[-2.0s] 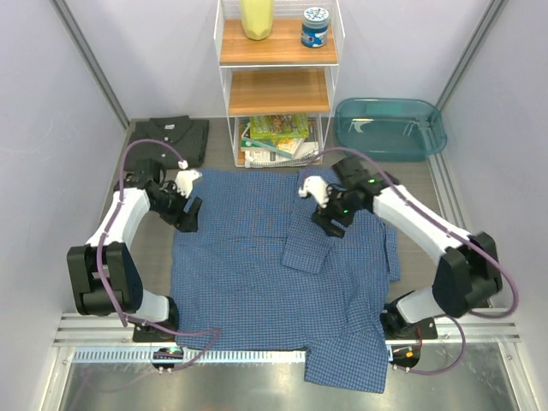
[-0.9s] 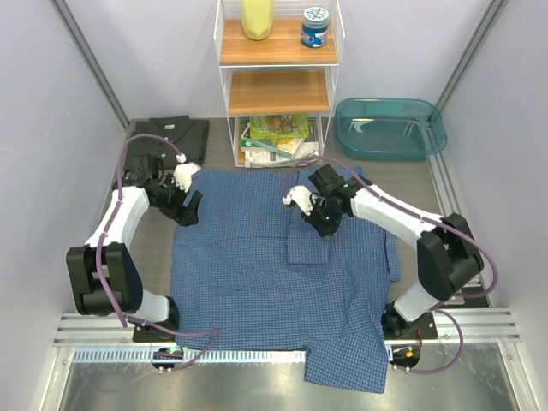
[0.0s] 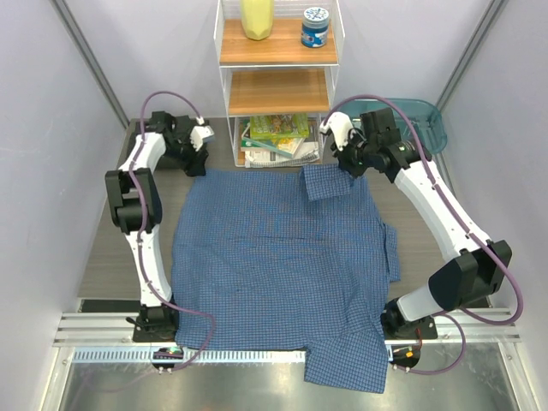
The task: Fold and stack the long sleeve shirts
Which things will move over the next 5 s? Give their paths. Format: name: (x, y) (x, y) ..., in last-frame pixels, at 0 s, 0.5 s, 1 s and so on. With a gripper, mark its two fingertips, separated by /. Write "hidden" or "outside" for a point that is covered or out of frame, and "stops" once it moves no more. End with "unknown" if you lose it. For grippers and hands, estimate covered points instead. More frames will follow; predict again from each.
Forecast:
blue checked long sleeve shirt: (283, 268) (283, 267) (284, 266) (284, 266) (285, 269) (285, 272) (285, 281) (285, 285) stops
robot's left gripper: (200, 163)/(207, 174) (207, 169)/(210, 177) (208, 172)/(209, 177) (207, 170)/(209, 176) (208, 172)/(208, 172) (198, 179)/(198, 179) (194, 207)/(194, 207) (193, 234)/(193, 234) (191, 249)/(191, 254) (191, 216)/(195, 248) (226, 226)/(233, 263)
robot's right gripper: (341, 166)/(342, 166) (345, 159)/(346, 159) (351, 149)/(351, 149) (353, 146)/(353, 146) (353, 145)/(353, 144) (369, 162)/(369, 162) (379, 214)/(379, 214) (381, 226)/(381, 226) (370, 232)/(370, 232) (347, 238)/(347, 237) (318, 230)/(318, 230)

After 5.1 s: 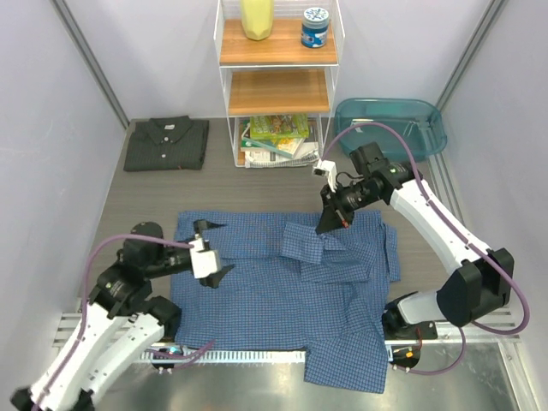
robot's left gripper: (229, 226)/(236, 263) (287, 238)/(288, 271) (296, 238)/(304, 269) (303, 240)/(305, 246) (297, 238)/(301, 257) (303, 257)/(303, 257) (300, 283)/(300, 283) (309, 260)/(309, 260) (244, 225)/(244, 225) (218, 230)/(220, 229) (211, 234)/(224, 233)
robot's right gripper: (317, 230)/(317, 230) (313, 237)/(313, 237) (313, 241)/(313, 241) (314, 245)/(314, 245) (313, 245)/(313, 245) (313, 244)/(314, 241) (339, 207)/(345, 203) (352, 226)/(360, 223) (348, 226)/(364, 219) (352, 229)/(363, 224) (349, 237)/(359, 231)

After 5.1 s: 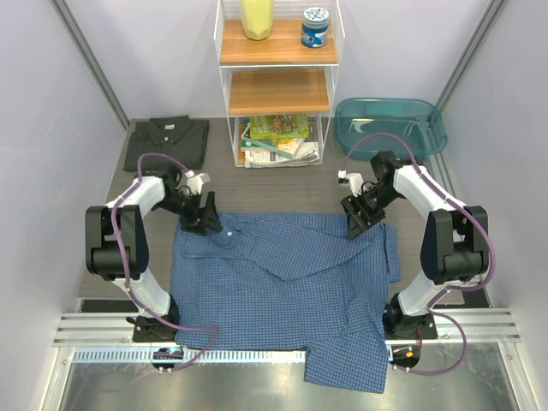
blue checked long sleeve shirt: (285, 287) (285, 287) (285, 287) (285, 287) (285, 287) (285, 287) (285, 287) (284, 274) (280, 234) stops
robot's left gripper: (207, 234)/(222, 230) (206, 235)/(219, 231) (209, 241)/(222, 242) (216, 244)/(216, 244) (208, 247)/(208, 247) (197, 255)/(206, 255) (187, 238)/(200, 241) (185, 230)/(196, 230) (183, 193)/(197, 193) (182, 212)/(196, 228) (184, 260)/(190, 279)
robot's right gripper: (349, 238)/(360, 231) (350, 237)/(360, 231) (349, 242)/(359, 235) (349, 248)/(359, 241) (357, 246)/(359, 245) (355, 248)/(362, 242) (359, 235)/(365, 231) (362, 223)/(364, 222) (348, 181)/(353, 178) (356, 210)/(367, 194) (366, 287)/(364, 269)

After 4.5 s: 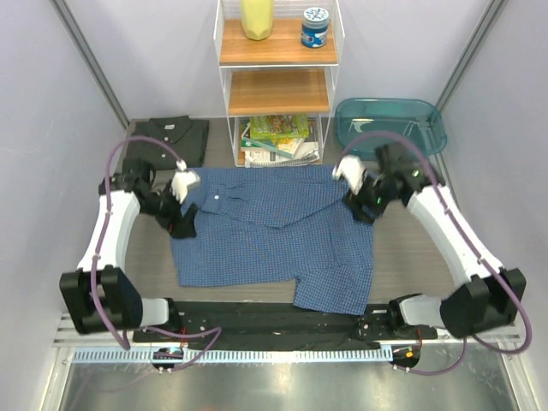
robot's left gripper: (183, 219)/(196, 235) (184, 260)/(190, 280) (174, 249)/(188, 269) (168, 236)/(187, 252) (166, 231)/(186, 245) (179, 246)/(189, 262) (184, 266)/(187, 285) (188, 270)/(184, 294) (187, 266)/(187, 269) (183, 267)/(182, 275) (191, 273)/(188, 287)
robot's right gripper: (354, 219)/(364, 202) (365, 289)/(363, 271) (353, 312)/(344, 289) (341, 315)/(334, 296) (342, 314)/(338, 298) (338, 298)/(338, 297) (337, 281)/(337, 281) (338, 274)/(338, 274) (342, 271)/(342, 270) stops

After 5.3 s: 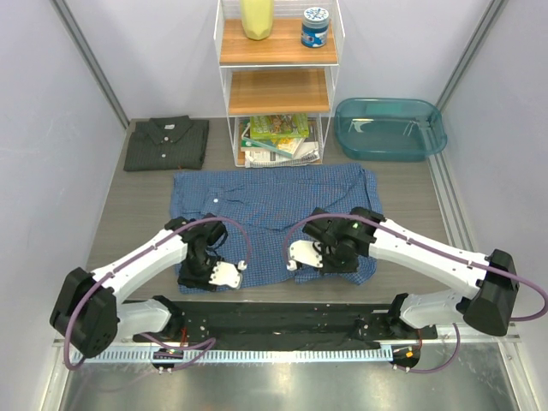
blue checked long sleeve shirt: (273, 227) (273, 226) (272, 226) (272, 226) (272, 225) (271, 225) (271, 225) (273, 220) (276, 209) (276, 204) (276, 203)
robot's left gripper: (196, 275)/(191, 288) (198, 281)/(191, 291) (197, 286)/(193, 292) (197, 286)/(196, 288) (214, 282)/(207, 295) (207, 281)/(203, 291) (206, 282)/(206, 282) (199, 262)/(199, 262) (198, 220)/(198, 220) (207, 200)/(207, 200) (205, 193)/(204, 193)
robot's right gripper: (343, 269)/(343, 268) (343, 263)/(343, 262) (343, 262)/(343, 261) (343, 260)/(343, 260) (343, 259)/(343, 259) (344, 259)/(344, 258) (344, 259)/(344, 258) (349, 251)/(349, 250) (345, 194)/(345, 194) (337, 171)/(337, 171) (333, 164)/(332, 163)

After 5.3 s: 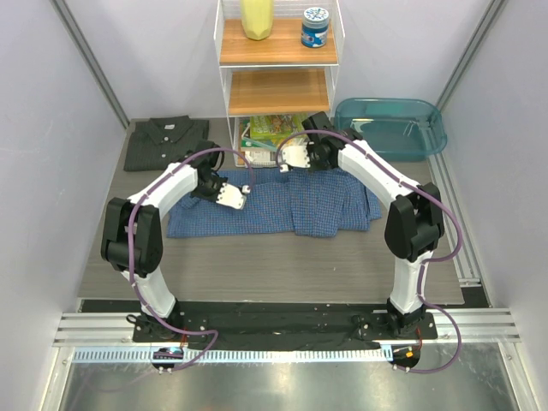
robot's left gripper: (204, 193)/(204, 193) (203, 193)/(203, 193) (202, 192)/(200, 199) (154, 191)/(169, 205) (164, 227)/(182, 229) (172, 236)/(181, 237) (169, 238)/(169, 238) (163, 240)/(174, 243) (173, 212)/(188, 224) (179, 209)/(194, 223) (180, 208)/(195, 222)
robot's right gripper: (331, 160)/(331, 159) (326, 160)/(325, 159) (321, 160)/(320, 154) (346, 166)/(359, 146) (361, 216)/(373, 211) (358, 227)/(366, 225) (370, 230)/(371, 230) (373, 234)/(376, 233) (357, 225)/(370, 222) (331, 238)/(343, 240) (329, 243)/(342, 247)

